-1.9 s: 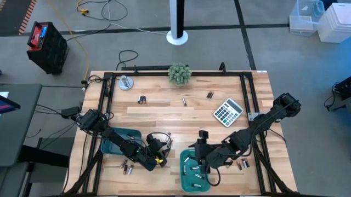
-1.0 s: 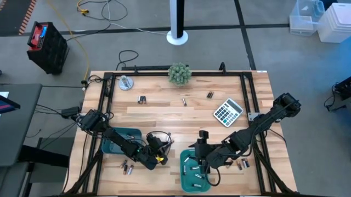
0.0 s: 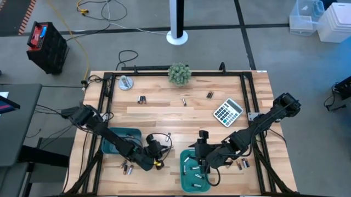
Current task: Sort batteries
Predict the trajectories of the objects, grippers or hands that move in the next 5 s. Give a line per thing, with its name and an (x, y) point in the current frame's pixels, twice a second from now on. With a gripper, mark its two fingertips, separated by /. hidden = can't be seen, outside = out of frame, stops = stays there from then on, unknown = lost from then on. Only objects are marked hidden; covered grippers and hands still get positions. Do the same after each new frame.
black and copper battery: (166, 148) (155, 143) hidden hidden hidden hidden (115, 140) hidden hidden (115, 140) (115, 140)
robot's left gripper: (168, 148)/(169, 150) (161, 145)/(162, 147) (131, 140)/(132, 142) (120, 141)/(124, 146) (125, 124)/(130, 129) (135, 111)/(141, 117) (139, 119)/(143, 125) (135, 154)/(136, 160) (130, 174)/(132, 179) (128, 169)/(130, 175) (129, 167)/(131, 174)
robot's right gripper: (190, 158)/(190, 148) (190, 158)/(190, 148) (187, 149)/(187, 139) (188, 145)/(188, 135) (181, 138)/(181, 129) (188, 114)/(190, 104) (191, 108)/(193, 99) stops

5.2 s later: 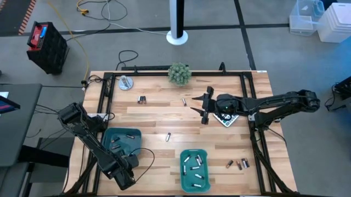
silver battery: hidden hidden hidden hidden hidden (183, 146) (188, 154) (191, 159) stops
robot's left gripper: (129, 167)/(131, 173) (130, 168)/(132, 174) (131, 168)/(131, 171) (133, 169)/(133, 170) (148, 163)/(148, 164) (177, 143)/(177, 144) (189, 159)/(189, 160) (192, 154)/(189, 162) (183, 140)/(182, 149) (176, 128)/(176, 137) (175, 125)/(175, 132)
robot's right gripper: (191, 108)/(192, 99) (191, 108)/(192, 99) (190, 108)/(192, 99) (190, 107)/(192, 98) (190, 107)/(192, 98) (197, 109)/(198, 99) (208, 114)/(208, 104) (208, 116)/(208, 105) (210, 124)/(210, 114) (216, 143)/(216, 133) (229, 166)/(228, 157)

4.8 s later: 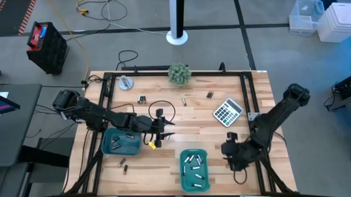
black and copper battery: (229, 164) (229, 164) hidden hidden hidden hidden hidden (212, 146) (183, 136) (155, 135) (132, 140)
robot's left gripper: (175, 125)/(175, 133) (175, 125)/(175, 132) (175, 125)/(175, 132) (174, 125)/(174, 133) (174, 125)/(174, 133) (174, 125)/(174, 133) (175, 125)/(174, 133) (167, 121)/(168, 130) (154, 115)/(155, 124) (140, 105)/(142, 114) (138, 104)/(140, 113)
robot's right gripper: (224, 160)/(223, 150) (233, 167)/(232, 158) (231, 168)/(230, 160) (229, 167)/(228, 163) (226, 167)/(226, 163) (224, 166)/(224, 164) (223, 161)/(223, 159) (214, 147)/(214, 146) (185, 137)/(185, 135) (156, 137)/(156, 135) (132, 141)/(132, 140)

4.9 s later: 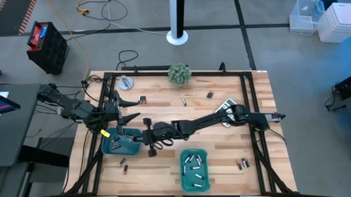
black and copper battery: (133, 139) (128, 142) (131, 148) (133, 151) stops
silver battery: hidden hidden (168, 137) (168, 137) (168, 137) (168, 137) (168, 137) (168, 137) hidden hidden (183, 141)
robot's left gripper: (138, 104)/(140, 113) (138, 104)/(140, 113) (139, 105)/(140, 113) (141, 107)/(142, 115) (155, 117)/(157, 124) (164, 127)/(167, 133) (168, 132)/(171, 137) (167, 133)/(170, 139) (168, 137)/(169, 138) (170, 133)/(171, 134) (184, 139)/(184, 141)
robot's right gripper: (135, 140)/(135, 139) (129, 144)/(129, 141) (132, 144)/(131, 135) (153, 129)/(154, 122) (189, 119)/(191, 112) (204, 113)/(208, 106) stops

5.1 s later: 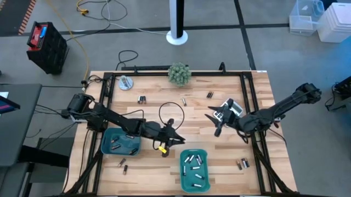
silver battery: (183, 141) (186, 149) (190, 157) (192, 162) stops
black and copper battery: (239, 165) (239, 165) (239, 165) (239, 165) (239, 165) hidden hidden hidden hidden hidden (206, 150)
robot's left gripper: (185, 141)/(185, 143) (195, 156)/(194, 158) (198, 156)/(195, 163) (184, 139)/(183, 146) (174, 130)/(173, 136) (173, 126)/(173, 132) (173, 125)/(173, 132) (173, 125)/(173, 132) (173, 125)/(173, 132) (173, 125)/(173, 132) (170, 122)/(169, 128)
robot's right gripper: (205, 114)/(209, 107) (207, 114)/(210, 107) (208, 122)/(211, 114) (212, 138)/(214, 130) (229, 154)/(232, 147) (238, 167)/(242, 160) (236, 170)/(240, 163) (237, 167)/(239, 164) (238, 167)/(238, 166) (232, 163)/(232, 163) (206, 152)/(206, 151)

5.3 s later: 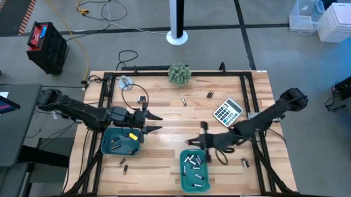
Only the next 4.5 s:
black and copper battery: (189, 142) (160, 140) (140, 139) (123, 139) (114, 138) stops
robot's left gripper: (163, 120)/(162, 127) (148, 115)/(149, 122) (140, 116)/(141, 123) (140, 115)/(141, 123) (140, 116)/(141, 123) (150, 110)/(152, 117) (171, 103)/(172, 110) (180, 97)/(179, 103) (184, 97)/(182, 102) (185, 99)/(182, 103)
robot's right gripper: (189, 143)/(189, 142) (160, 141)/(160, 140) (134, 142)/(134, 142) (131, 143)/(131, 135) (143, 133)/(144, 124) (183, 115)/(187, 107) (207, 114)/(211, 106) (215, 117)/(217, 108) stops

